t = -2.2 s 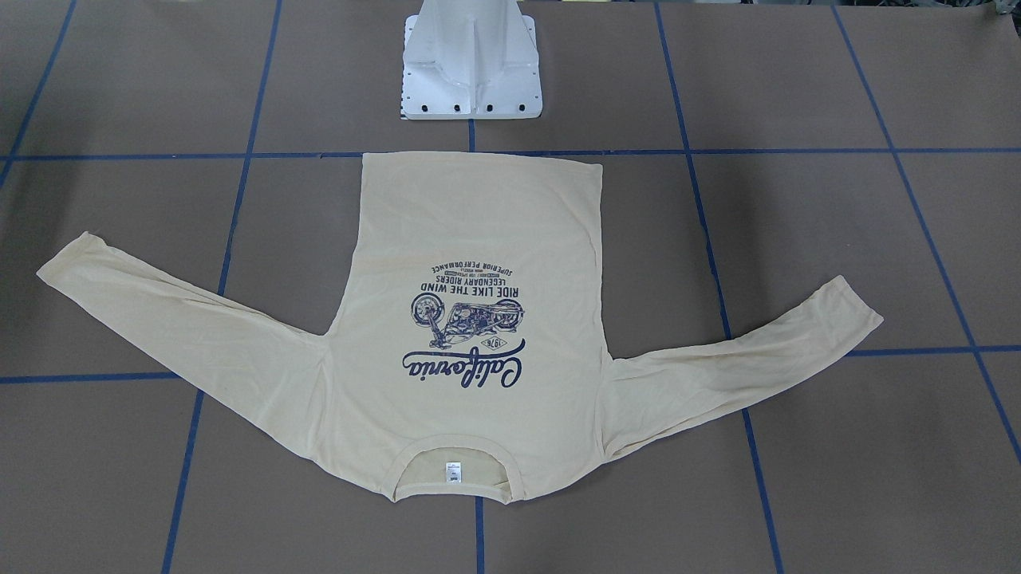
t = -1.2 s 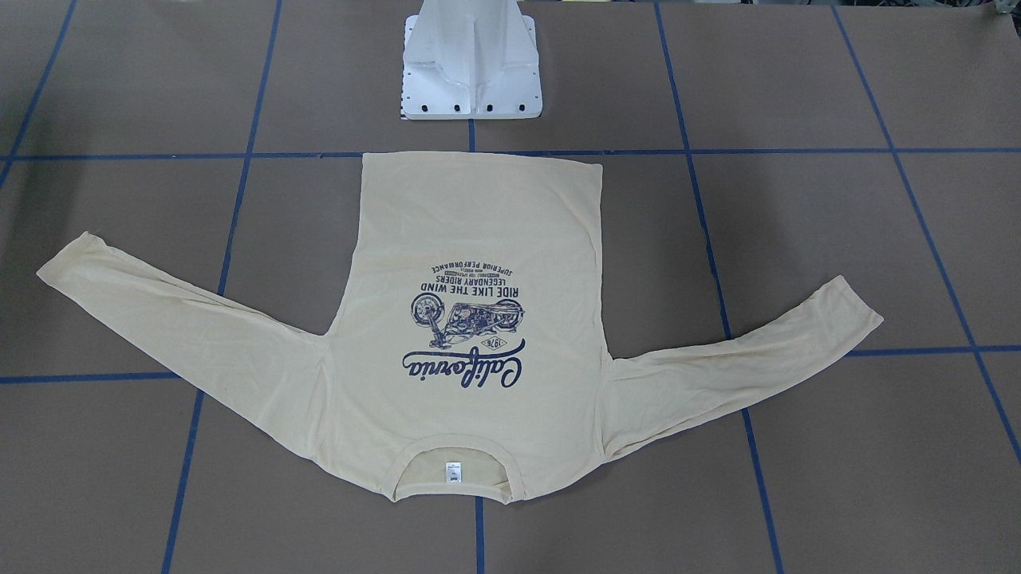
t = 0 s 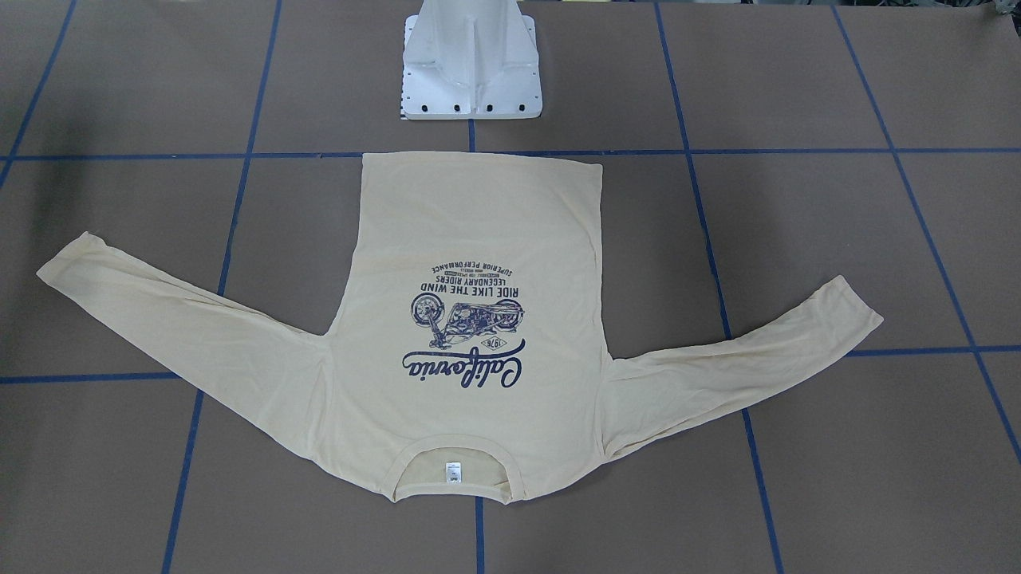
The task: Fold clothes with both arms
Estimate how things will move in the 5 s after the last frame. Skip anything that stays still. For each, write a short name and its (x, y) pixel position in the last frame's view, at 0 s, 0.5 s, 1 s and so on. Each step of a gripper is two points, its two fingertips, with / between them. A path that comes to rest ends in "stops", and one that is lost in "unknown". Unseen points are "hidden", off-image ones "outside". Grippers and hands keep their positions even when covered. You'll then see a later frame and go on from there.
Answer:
cream long-sleeve printed shirt: (464, 332) (464, 332) (464, 332) (464, 332) (464, 332) (464, 332) (464, 332) (464, 332) (468, 333) (483, 334) (493, 335)
robot's right gripper: outside (15, 237)/outside (32, 250)/outside (57, 270)/(19, 272) (63, 274)/(29, 274) (62, 274)/(32, 274) (54, 276)/(43, 276) (58, 273)/(58, 273) (86, 271)/(86, 271) (199, 302)/(199, 302) (431, 348)/(430, 348)

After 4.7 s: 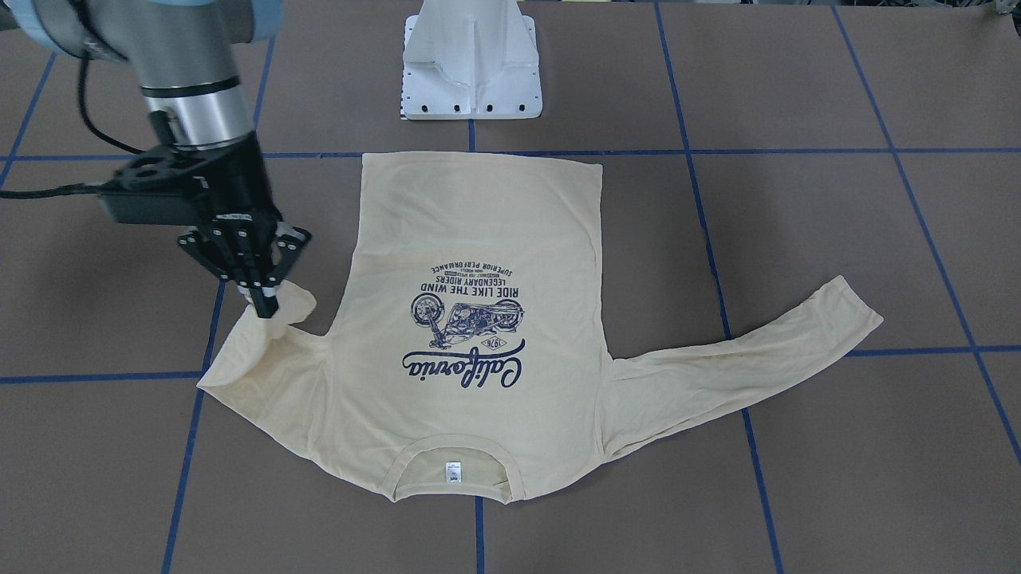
robot's left gripper: outside outside outside outside outside (973, 339)/(900, 313) (900, 313)/(837, 289) (866, 292)/(810, 273) (867, 296)/(822, 283) (859, 291)/(825, 281) (842, 286)/(833, 284)
robot's right gripper: (270, 315)/(269, 315) (494, 362)/(493, 362) (587, 374)/(587, 374) (656, 361)/(614, 351) (606, 360)/(527, 340) (377, 322)/(294, 316) (141, 290)/(47, 296) (18, 270)/outside (8, 265)/outside stops

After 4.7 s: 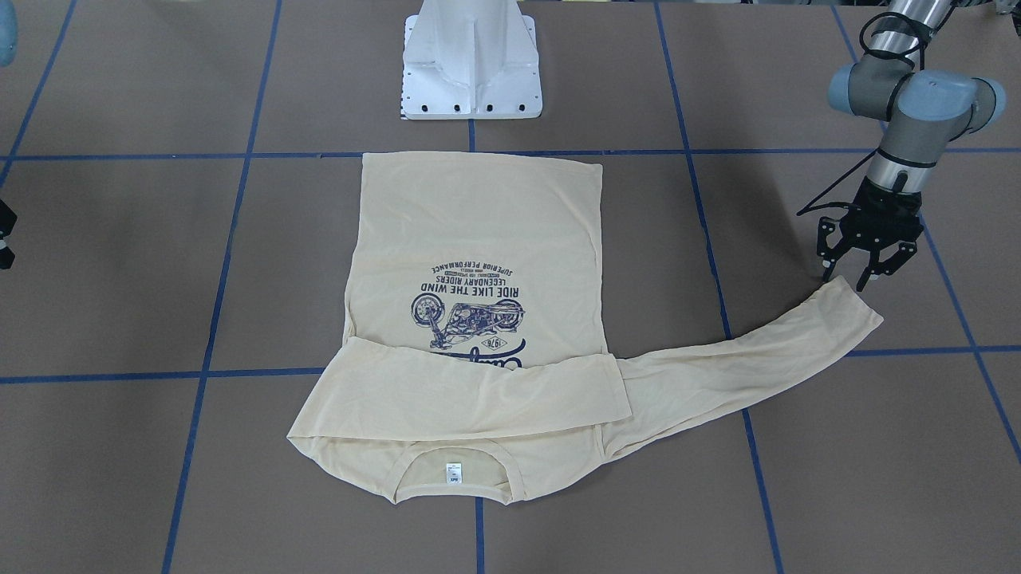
cream long-sleeve printed shirt: (501, 336) (500, 336) (499, 336) (494, 336) (481, 336) (476, 336) stops
robot's left gripper: (857, 290)/(825, 280) (837, 285)/(835, 284) (821, 271)/(821, 271) (777, 291)/(777, 291) (687, 282)/(687, 282) (516, 305)/(516, 305) (391, 346)/(391, 346) (307, 329)/(285, 328) (366, 318)/(295, 302) (546, 283)/(486, 256) (680, 232)/(623, 210)
robot's right gripper: (7, 266)/outside (8, 266)/outside (9, 266)/outside (10, 267)/outside (11, 267)/outside (13, 269)/outside (15, 271)/outside (19, 272)/outside (80, 275)/outside (236, 260)/(166, 266) (341, 200)/(283, 200)

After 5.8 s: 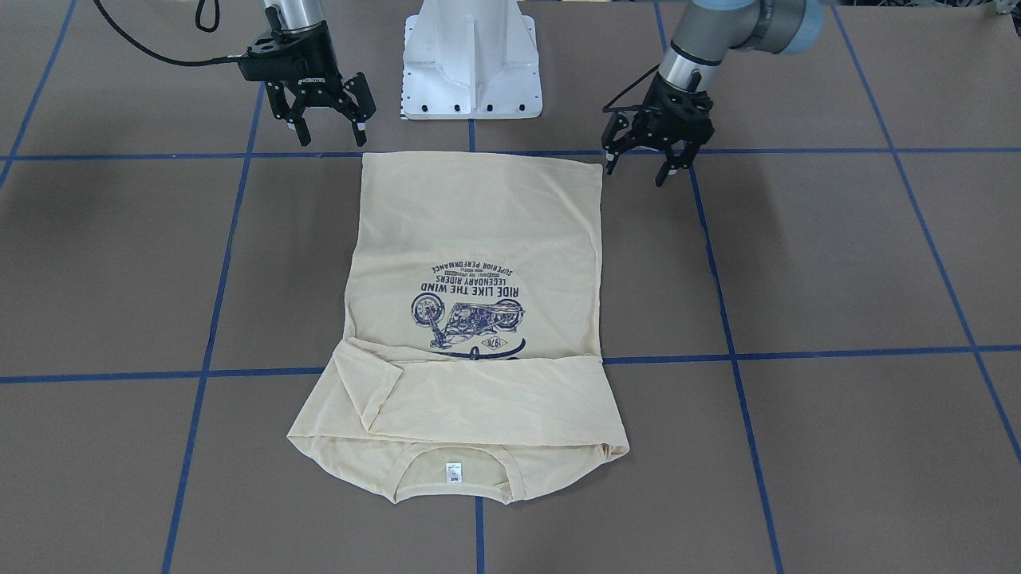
robot's left gripper: (659, 186)/(612, 174) (602, 177)/(571, 171) (604, 177)/(578, 172) (607, 177)/(583, 173) (607, 178)/(584, 174) (603, 176)/(585, 173) (591, 171)/(590, 170) (587, 163)/(586, 163) stops
robot's right gripper: (361, 147)/(310, 146) (363, 145)/(312, 146) (366, 144)/(314, 145) (365, 145)/(314, 145) (365, 145)/(314, 145) (366, 144)/(315, 144) (368, 143)/(317, 143) (376, 151)/(331, 150) (380, 155)/(356, 154) (379, 159)/(358, 159) (379, 162)/(363, 161)

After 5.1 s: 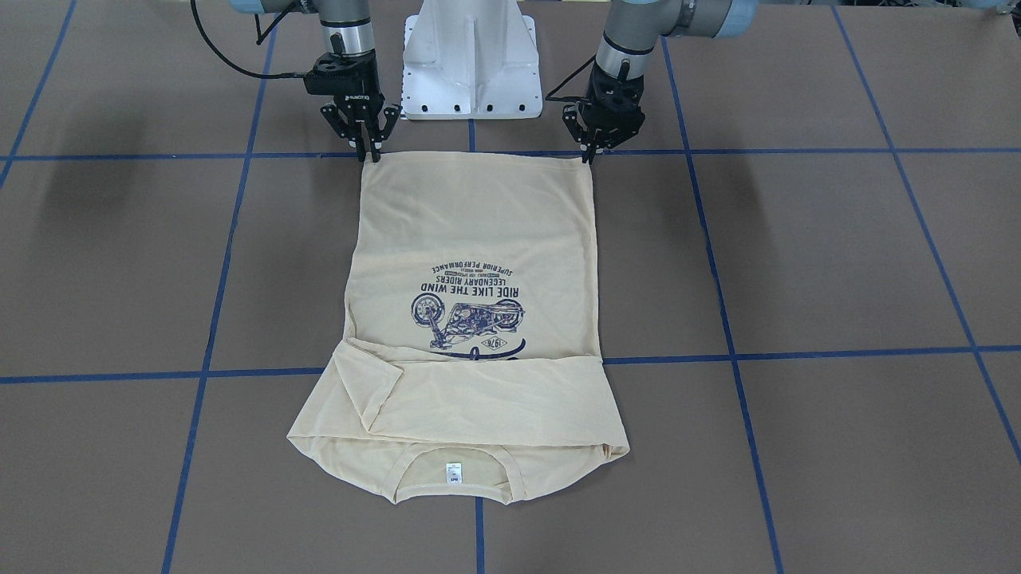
cream long-sleeve printed shirt: (471, 335) (469, 333) (473, 280) (475, 222) (476, 199) (483, 244) (489, 278) stops
robot's left gripper: (586, 162)/(585, 161) (585, 159)/(584, 158) (576, 98)/(574, 97) (579, 1)/(578, 1) (573, 69)/(572, 69) (606, 167)/(605, 167) (630, 220)/(629, 220) (629, 310)/(627, 310) (635, 325)/(628, 324) (664, 275)/(608, 263) (621, 219)/(571, 207)
robot's right gripper: (378, 162)/(364, 161) (374, 163)/(373, 163) (365, 120)/(364, 120) (345, 32)/(344, 32) (370, 87)/(368, 87) (367, 174)/(366, 174) (354, 236)/(352, 236) (365, 322)/(363, 322) (377, 345)/(355, 342) (359, 338)/(296, 335) (293, 328)/(226, 332)

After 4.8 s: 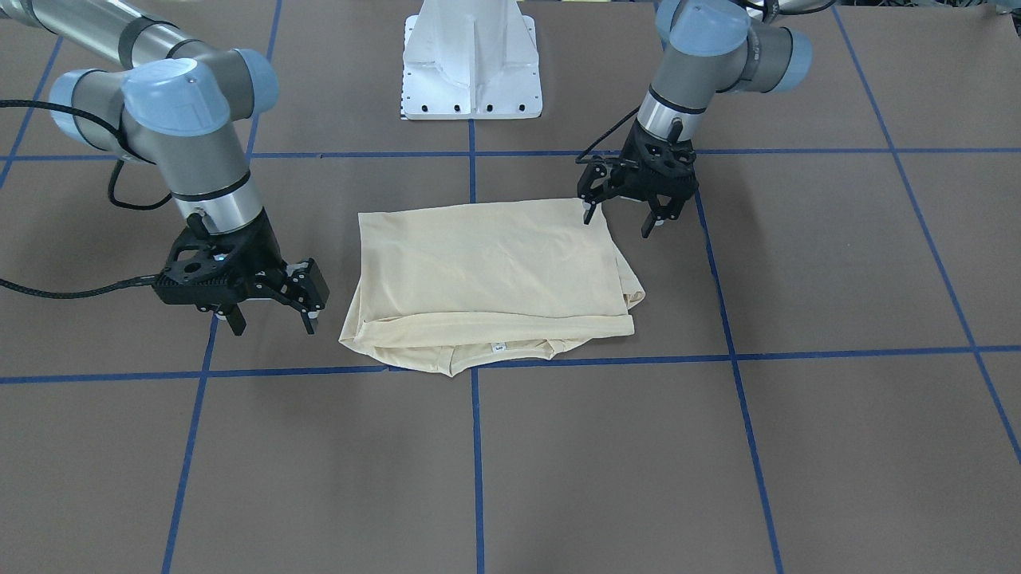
cream long-sleeve printed shirt: (491, 282) (491, 282) (491, 282) (491, 282) (496, 285) (527, 304) (580, 359) (611, 391) stops
robot's left gripper: (644, 237)/(590, 224) (610, 210)/(561, 198) (604, 209)/(562, 200) (593, 209)/(568, 203) (596, 214)/(595, 214) (675, 305)/(674, 304) (715, 458)/(714, 458) (754, 507)/(717, 495) (784, 483)/(714, 457) (788, 478)/(719, 452) (789, 477)/(720, 452)
robot's right gripper: (315, 331)/(249, 332) (284, 327)/(217, 333) (282, 327)/(215, 333) (282, 327)/(214, 332) (283, 327)/(216, 332) (285, 327)/(218, 332) (287, 327)/(220, 332) (319, 325)/(255, 328) (457, 337)/(400, 332) (525, 330)/(491, 325) (517, 332)/(495, 329)

